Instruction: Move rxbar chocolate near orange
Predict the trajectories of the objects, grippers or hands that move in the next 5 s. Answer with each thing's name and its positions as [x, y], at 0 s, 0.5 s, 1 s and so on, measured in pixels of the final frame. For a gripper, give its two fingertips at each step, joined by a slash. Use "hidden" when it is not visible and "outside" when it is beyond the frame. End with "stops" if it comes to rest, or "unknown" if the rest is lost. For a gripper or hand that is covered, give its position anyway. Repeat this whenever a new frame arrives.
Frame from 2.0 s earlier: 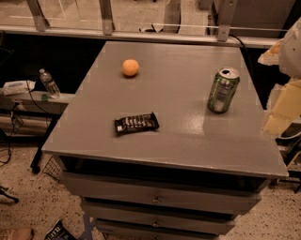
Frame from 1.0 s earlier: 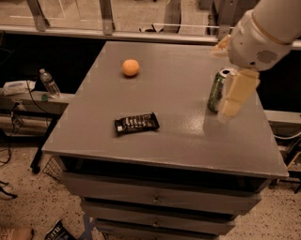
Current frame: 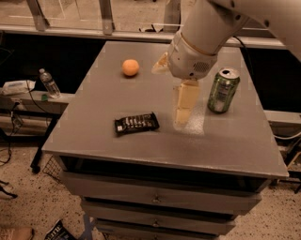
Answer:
black RXBAR chocolate bar: [137, 124] [137, 124] [137, 124] [137, 124] [137, 124] [137, 124] [137, 124] [135, 131] [137, 129] [140, 121] [150, 99]
robot gripper with yellow fingers: [179, 127]/[154, 71] [174, 135]/[152, 81] [169, 142]/[150, 92] [164, 148]/[148, 100] [161, 150]/[147, 102] [160, 150]/[145, 104] [155, 146]/[144, 110] [151, 141]/[144, 121] [151, 135]/[146, 120] [154, 127]/[149, 112] [163, 105]/[159, 89]

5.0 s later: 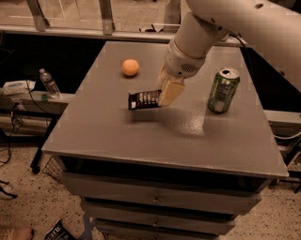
black RXBAR chocolate bar: [150, 99] [153, 94] [157, 82] [158, 75] [157, 76] [156, 77] [154, 77] stops
robot gripper with yellow fingers: [163, 105]/[159, 89] [165, 99]/[162, 84] [169, 88]/[166, 73] [169, 81]/[167, 67] [167, 82]/[166, 69] [166, 82]/[165, 70] [164, 83]/[164, 71] [163, 84]/[162, 71] [162, 83]/[162, 70] [162, 90]/[165, 66] [162, 95]/[167, 62]

